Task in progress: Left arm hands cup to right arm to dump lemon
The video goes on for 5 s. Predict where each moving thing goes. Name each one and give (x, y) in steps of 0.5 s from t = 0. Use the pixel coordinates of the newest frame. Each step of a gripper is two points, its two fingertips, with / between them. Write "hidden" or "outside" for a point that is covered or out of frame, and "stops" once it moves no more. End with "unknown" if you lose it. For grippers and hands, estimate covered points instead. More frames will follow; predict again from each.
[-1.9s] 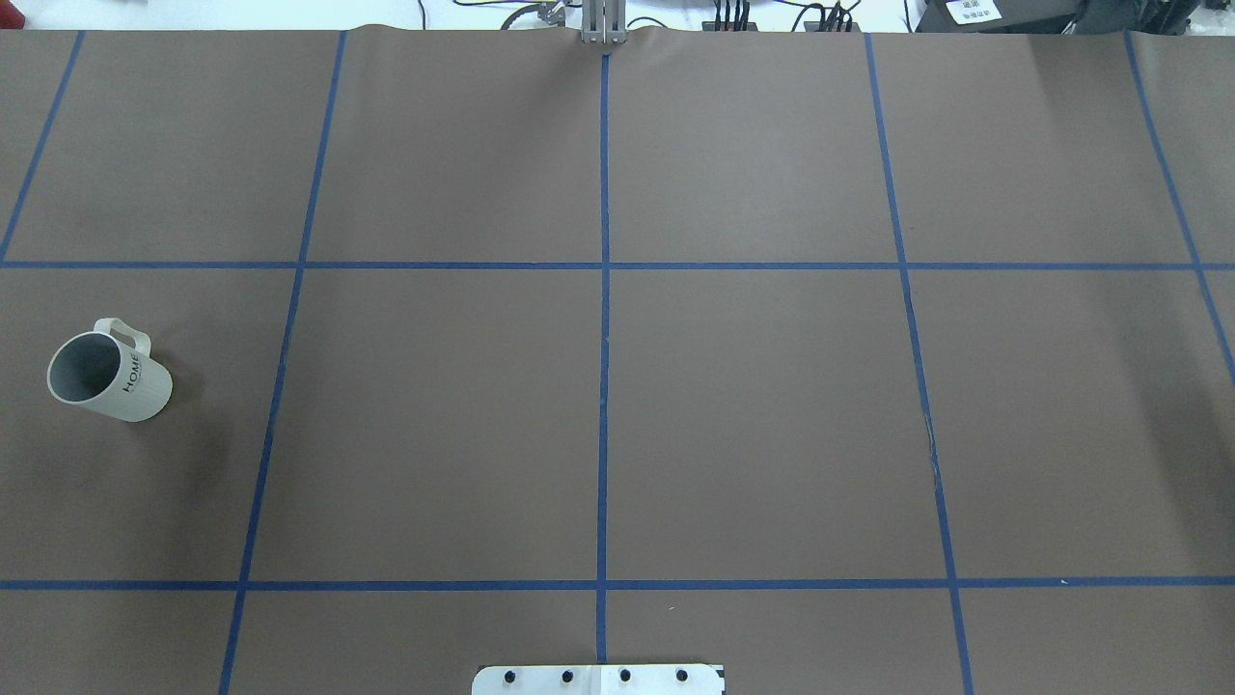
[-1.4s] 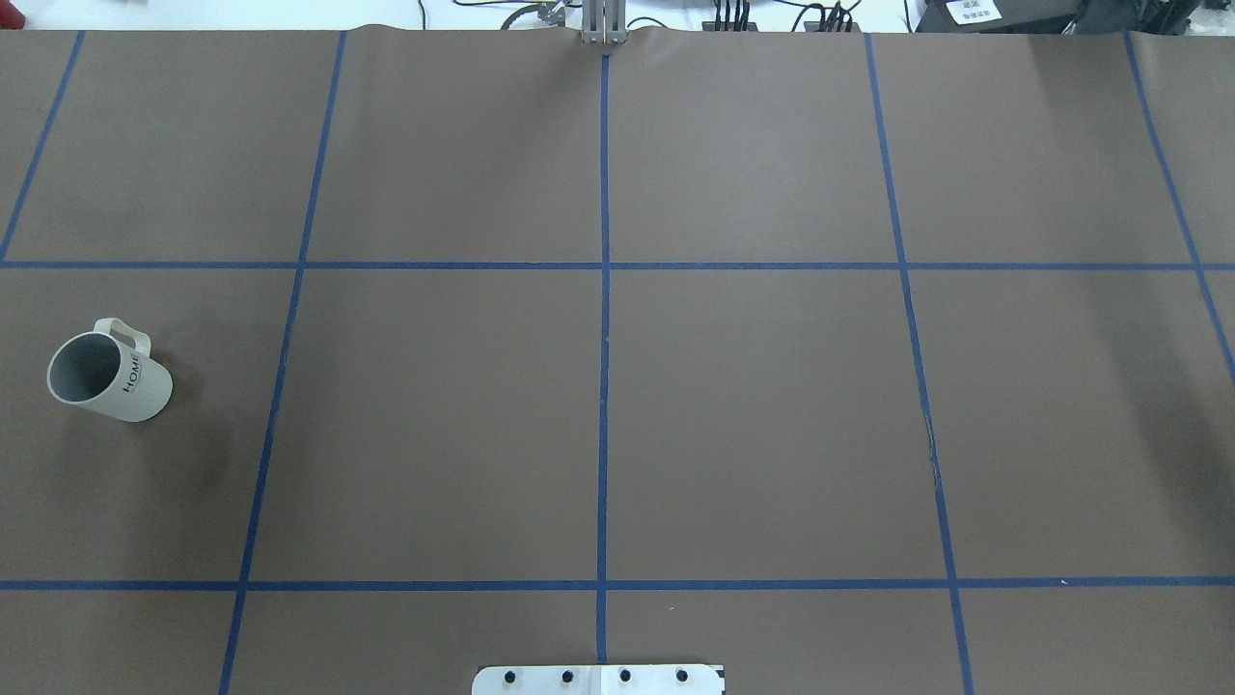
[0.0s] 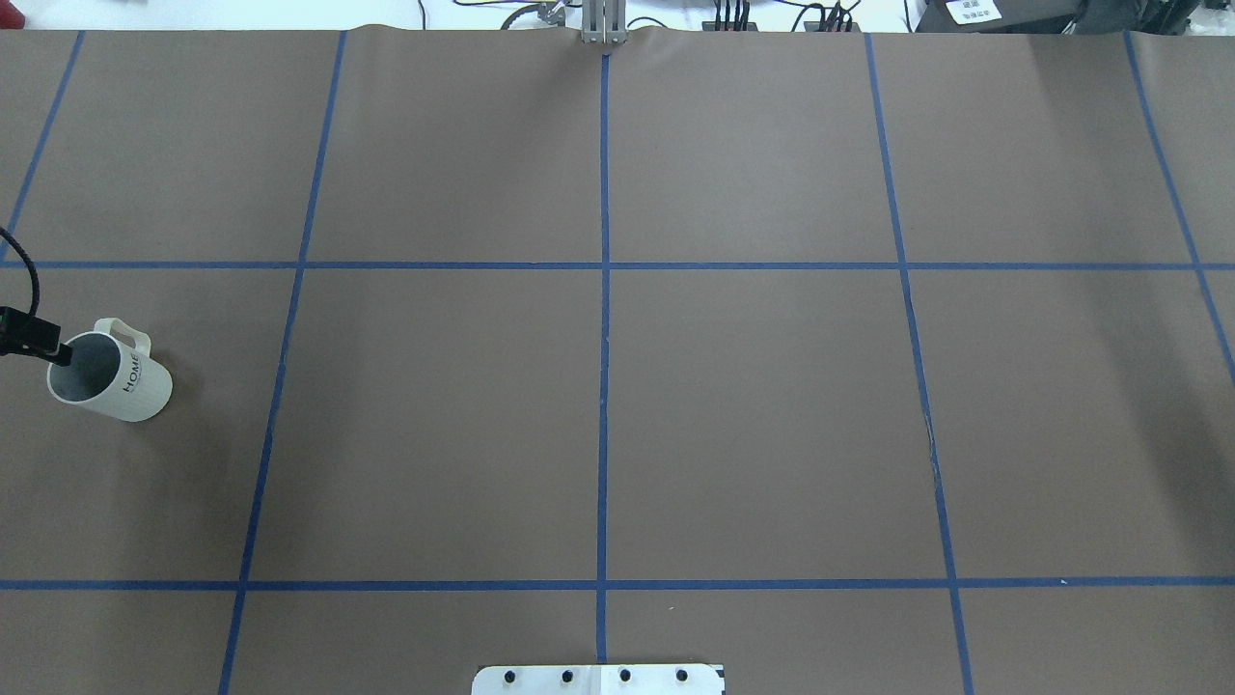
white mug: (112, 375) (112, 375) (113, 372) (128, 323) (185, 211) (305, 147) (428, 143) (510, 136) (554, 137) (593, 184) (619, 206)
robot's left gripper: outside/(66, 364) (22, 383)/(97, 383) (61, 388)/(88, 388) (69, 356)/(72, 355) (134, 226)/(138, 225) (278, 166)/(282, 164) (398, 168)/(401, 166) (494, 158)/(496, 155) (528, 164)/(530, 162) (566, 209)/(568, 207) (591, 234)/(593, 231)
robot's right gripper: outside outside outside outside outside (1029, 143)/(1099, 110) (817, 169)/(885, 138) (692, 235)/(758, 195) (633, 265)/(700, 221) (619, 269)/(687, 226) (620, 264)/(689, 221)

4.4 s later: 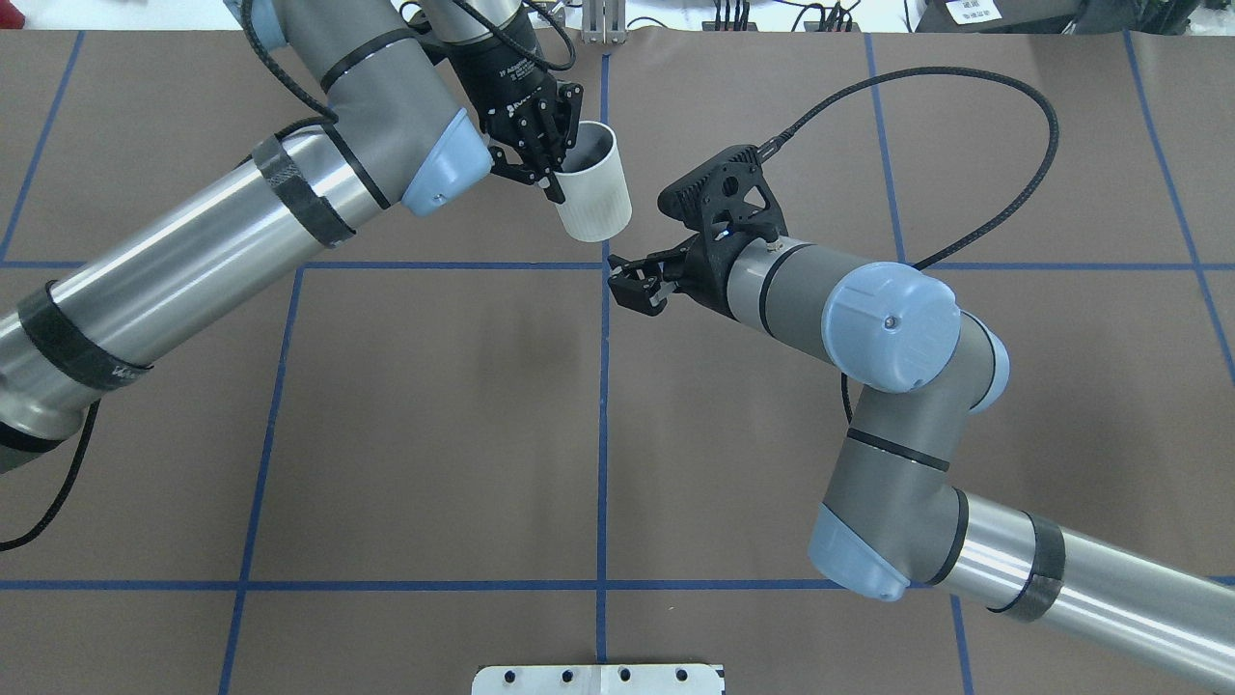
white mug: (590, 181) (617, 205) (639, 220) (647, 224) (648, 224) (649, 223) (650, 221) (690, 204) (890, 142) (1050, 118) hidden
robot's left gripper: (563, 205)/(565, 203) (588, 231)/(590, 229) (609, 253)/(612, 251) (620, 259)/(623, 256) (624, 261)/(627, 259) (626, 262)/(629, 260) (605, 261)/(651, 225) (552, 196)/(622, 136) (508, 153)/(575, 90) (495, 148)/(561, 86) (485, 134)/(552, 71)
robot's right gripper: (619, 270)/(687, 226) (620, 263)/(689, 221) (618, 266)/(687, 224) (618, 267)/(688, 224) (619, 267)/(688, 224) (615, 266)/(683, 226) (616, 265)/(680, 231) (648, 250)/(712, 216) (854, 175)/(926, 147) (1115, 175)/(1198, 154) outside

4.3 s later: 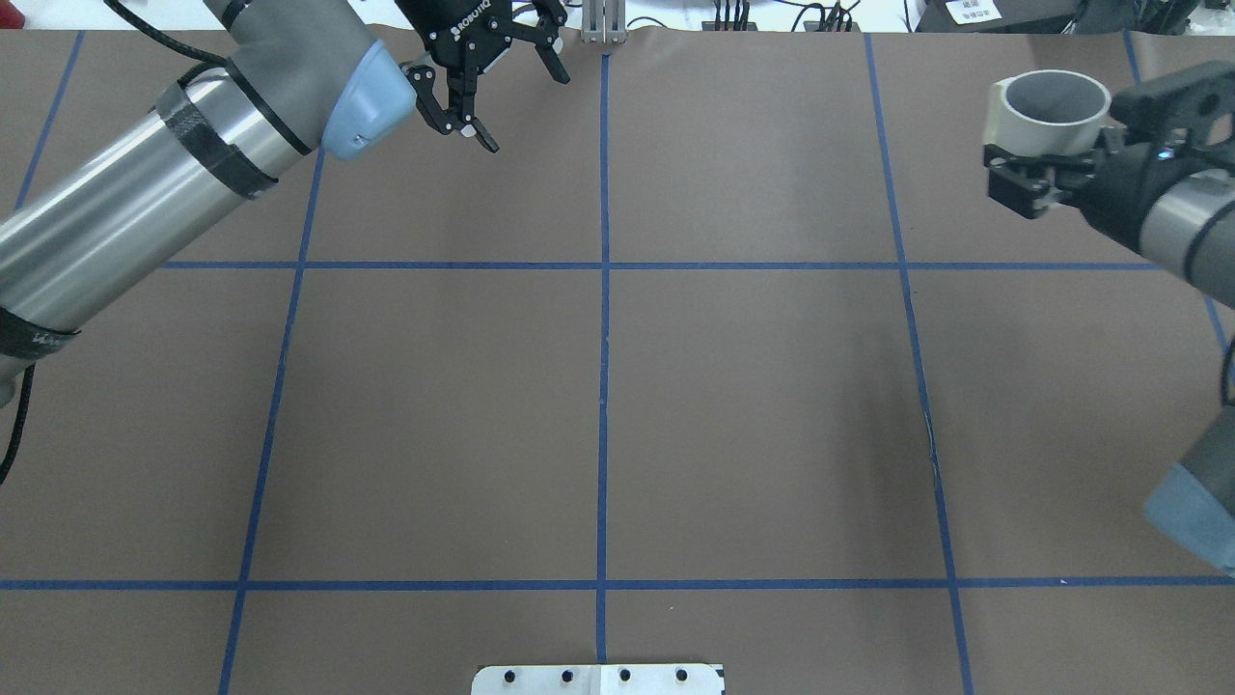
robot's left gripper: (498, 151)/(564, 89) (490, 142)/(557, 79) (481, 127)/(548, 63) (485, 122)/(552, 58) (486, 119)/(553, 53) (478, 105)/(546, 38) (457, 73)/(531, 13) (397, 31)/outside (375, 16)/outside stops
robot's right gripper: (1004, 160)/(1084, 136) outside outside outside outside outside outside outside outside outside outside

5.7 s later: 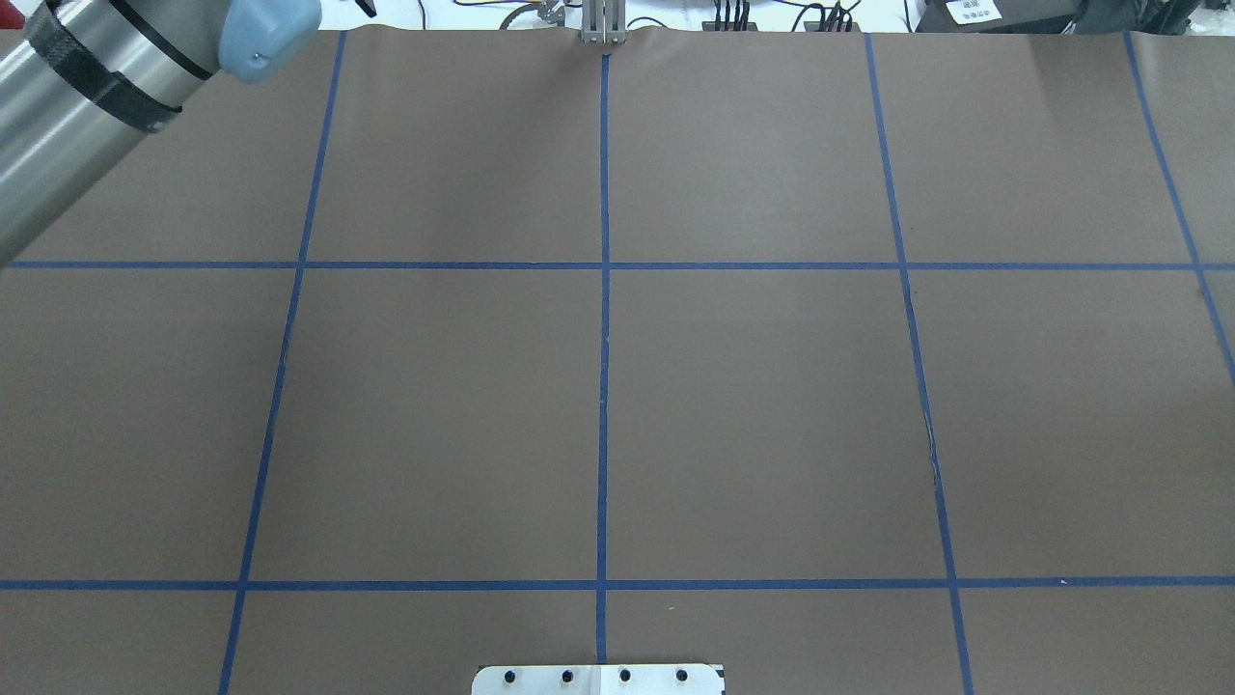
white mug: hidden hidden hidden hidden hidden hidden hidden hidden hidden (1109, 36) (951, 79)
robot's left gripper: (380, 14)/outside (374, 11)/outside (375, 12)/outside (378, 17)/outside (382, 28)/outside (380, 37)/(460, 1) (368, 53)/(448, 17) (350, 78)/(430, 41) (391, 126)/(471, 91) (423, 137)/(505, 99) (443, 147)/(526, 110)
robot's right gripper: outside outside outside outside outside outside outside outside outside (1041, 73)/(1124, 34) (846, 133)/(916, 91)

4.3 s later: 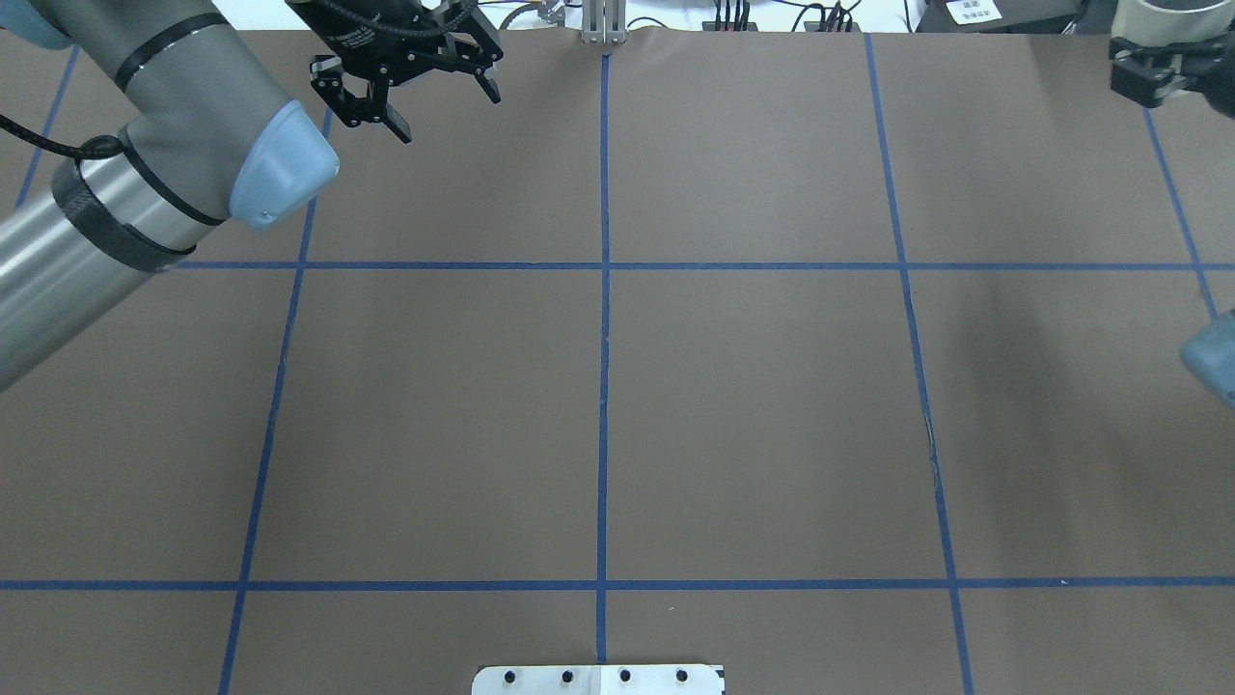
white mug: (1171, 19) (1013, 62) (855, 105) (716, 144) (700, 150) (684, 155) (681, 156) (681, 156) (682, 155) (683, 154) (661, 122)
robot's left gripper: (414, 138)/(495, 102) (431, 139)/(513, 100) (469, 154)/(554, 117) (513, 143)/(602, 105) (572, 132)/(653, 92) (601, 159)/(674, 125) (624, 181)/(686, 155) (632, 184)/(676, 165) (639, 183)/(667, 171) (649, 179)/(652, 178) (642, 160)/(645, 158)
robot's right gripper: (1134, 51)/(1221, 18) (912, 114)/(985, 72) (764, 156)/(831, 116) (694, 184)/(763, 145) (673, 199)/(743, 160) (667, 197)/(737, 158) stops

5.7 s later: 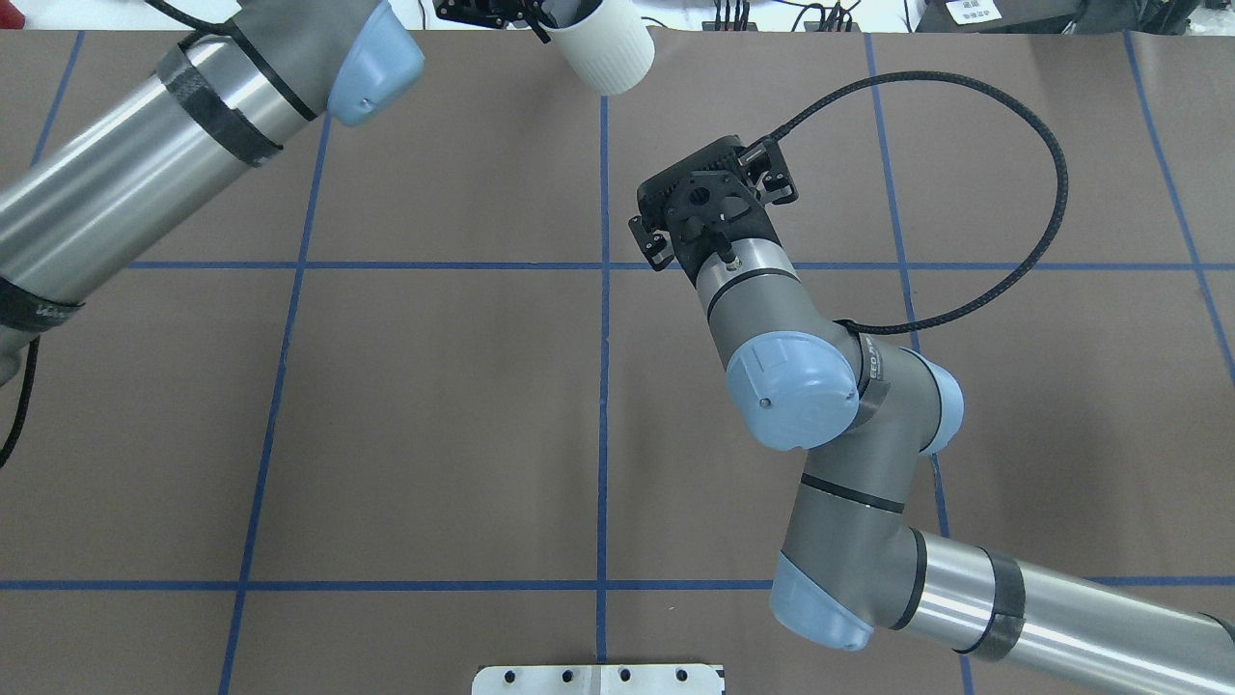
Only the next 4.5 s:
white mug: (600, 39) (452, 34) (304, 30) (188, 97) (85, 193) (72, 267) (98, 331) (102, 345) (106, 359) (108, 367)
robot's left gripper: (553, 42)/(556, 40) (430, 4)/(433, 3) (273, 15)/(275, 15) (128, 75)/(131, 75) (30, 190)/(33, 190) (1, 277)/(4, 277) (53, 334)/(56, 334) (59, 362)/(65, 362) (25, 352)/(78, 355) outside/(3, 292)
robot's right gripper: (663, 193)/(742, 150) (694, 133)/(776, 92) (793, 68)/(873, 34) (915, 70)/(994, 53) (1036, 91)/(1115, 90) (1101, 162)/(1184, 158) (1134, 208)/(1218, 203) (1151, 218)/outside (1198, 235)/outside outside

